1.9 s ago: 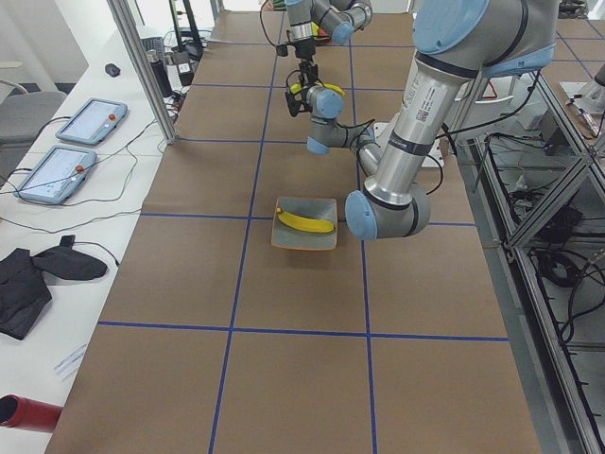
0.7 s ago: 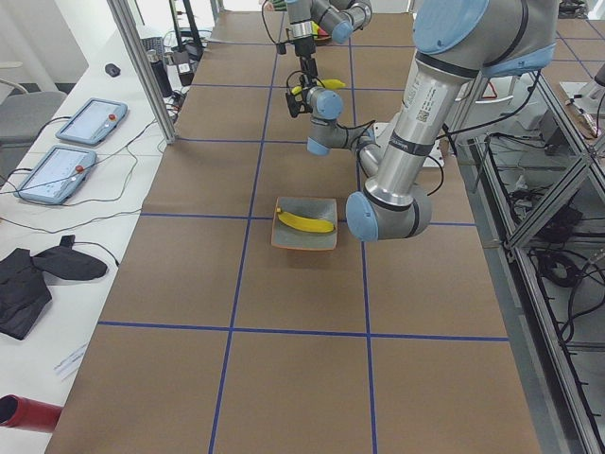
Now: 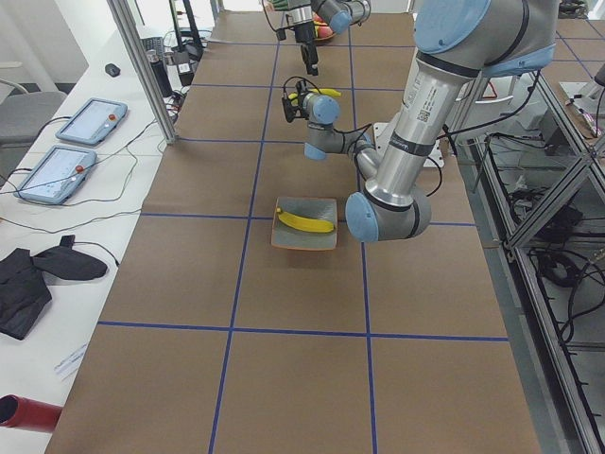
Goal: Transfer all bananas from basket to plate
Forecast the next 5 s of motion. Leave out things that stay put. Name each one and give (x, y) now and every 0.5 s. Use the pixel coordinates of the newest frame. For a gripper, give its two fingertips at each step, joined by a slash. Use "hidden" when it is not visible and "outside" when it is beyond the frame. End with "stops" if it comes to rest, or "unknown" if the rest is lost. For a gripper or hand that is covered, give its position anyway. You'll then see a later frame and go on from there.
yellow banana: (315, 94) (303, 118) (292, 143) (285, 166) (292, 184) (296, 198) (296, 201) (296, 204) (297, 208) (298, 213) (298, 214)
robot's left gripper: (299, 102)/(297, 92) (281, 115)/(278, 105) (264, 147)/(262, 137) (265, 175)/(264, 164) (280, 194)/(280, 183) (285, 200)/(286, 189) (286, 202)/(286, 192) (284, 207)/(285, 197) (281, 212)/(283, 189) (267, 219)/(269, 194) (254, 230)/(258, 205)
robot's right gripper: (315, 77)/(310, 76) (310, 64)/(306, 62) (295, 55)/(295, 52) (289, 55)/(291, 51) (291, 60)/(292, 55) (291, 61)/(292, 56) (291, 62)/(292, 57) (291, 63)/(292, 57) (289, 62)/(290, 57) (278, 52)/(279, 45) (281, 30)/(279, 22)

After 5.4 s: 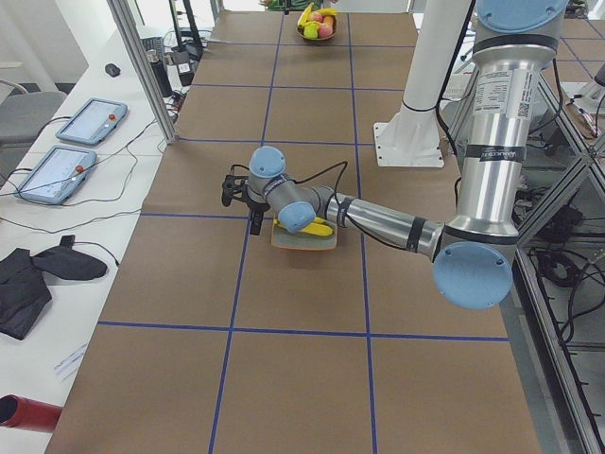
robot's right gripper: (286, 15)/(281, 6) (292, 9)/(283, 1) (296, 11)/(285, 3) (300, 12)/(289, 4) (306, 13)/(295, 5) (307, 14)/(296, 7) (307, 16)/(296, 9) (308, 18)/(298, 11) (307, 19)/(297, 13) stops

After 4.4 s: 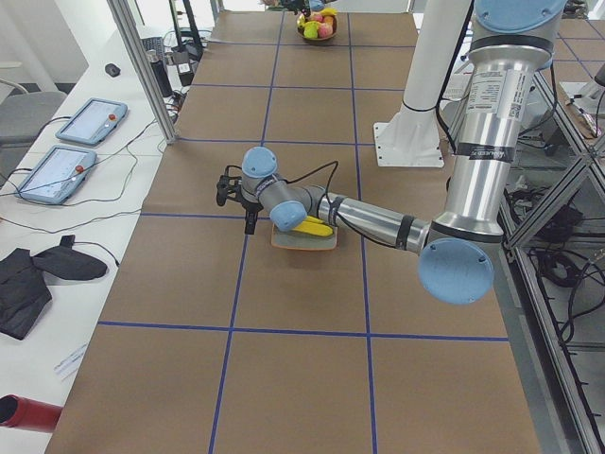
yellow banana: (302, 18) (300, 19) (298, 20) (295, 17) (290, 11) (284, 4) (280, 8) (280, 24) (279, 39) (287, 53) (296, 68)
robot's left gripper: (249, 230)/(253, 206) (249, 230)/(253, 206) (249, 230)/(253, 206) (249, 231)/(253, 206) (249, 231)/(253, 206) (249, 230)/(253, 206) (247, 224)/(251, 199) (243, 209)/(245, 184) (248, 176)/(247, 152) (261, 135)/(258, 111) (269, 108)/(266, 83)
robot's right gripper: (306, 20)/(297, 14) (305, 20)/(297, 15) (303, 20)/(298, 17) (301, 19)/(297, 16) (299, 16)/(294, 13) (292, 3)/outside outside (275, 15)/(271, 11) (281, 40)/(278, 37) (289, 62)/(287, 58) (297, 73)/(296, 69)

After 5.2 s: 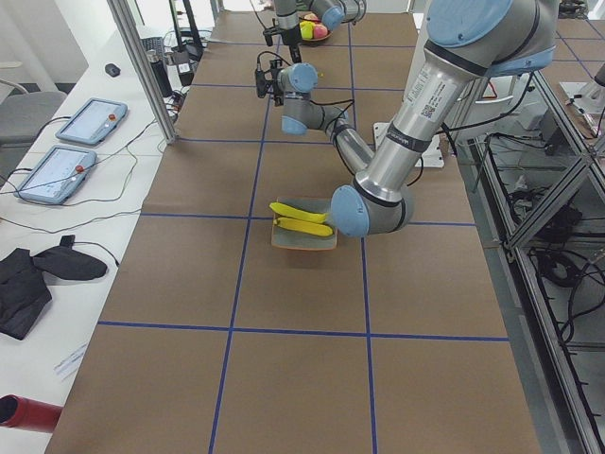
robot's left gripper: (273, 98)/(270, 73) (274, 99)/(272, 74) (278, 100)/(275, 76) (280, 98)/(277, 74) (283, 99)/(279, 75) (285, 96)/(282, 74) (285, 94)/(282, 75) (284, 92)/(282, 78) (284, 89)/(282, 79) (284, 90)/(282, 80) (280, 94)/(278, 84)

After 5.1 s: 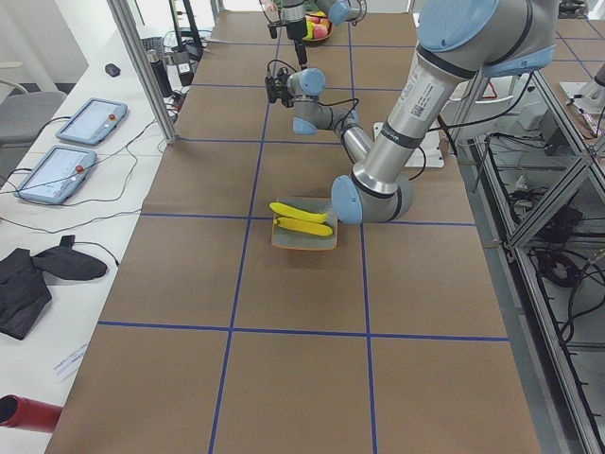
yellow banana: hidden hidden (283, 126) (290, 147) (298, 168) (303, 184) (306, 190) (305, 194) (304, 199) (302, 205) (302, 208)
robot's left gripper: (278, 96)/(277, 86) (267, 107)/(265, 97) (262, 139)/(260, 129) (269, 159)/(267, 149) (280, 178)/(280, 169) (287, 189)/(287, 180) (289, 195)/(289, 186) (288, 201)/(288, 192) (288, 203)/(288, 195) (287, 208)/(288, 197) (286, 207)/(289, 186)
robot's right gripper: (304, 73)/(302, 65) (302, 57)/(300, 50) (295, 50)/(295, 43) (293, 53)/(294, 45) (293, 55)/(293, 46) (292, 57)/(292, 47) (292, 58)/(293, 48) stops

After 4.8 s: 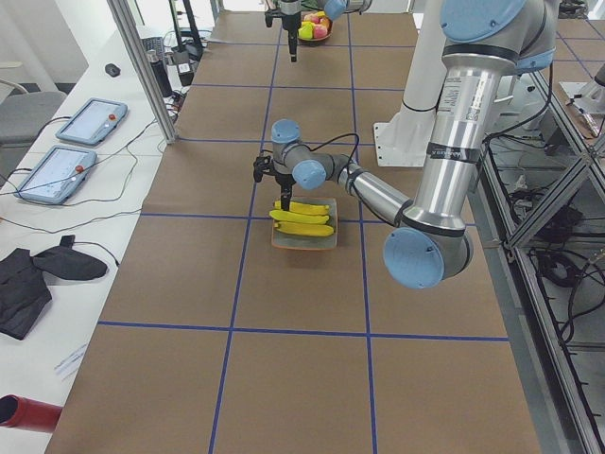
robot's left gripper: (286, 210)/(289, 190) (282, 195)/(285, 175) (265, 175)/(268, 155) (258, 166)/(260, 146) (255, 158)/(257, 139) (251, 153)/(253, 134) stops
robot's right gripper: (294, 62)/(294, 52) (293, 60)/(293, 50) (288, 45)/(286, 35) (291, 14)/(290, 4) (306, 3)/outside (317, 9)/outside (325, 16)/(328, 8) (327, 17)/(330, 8) stops

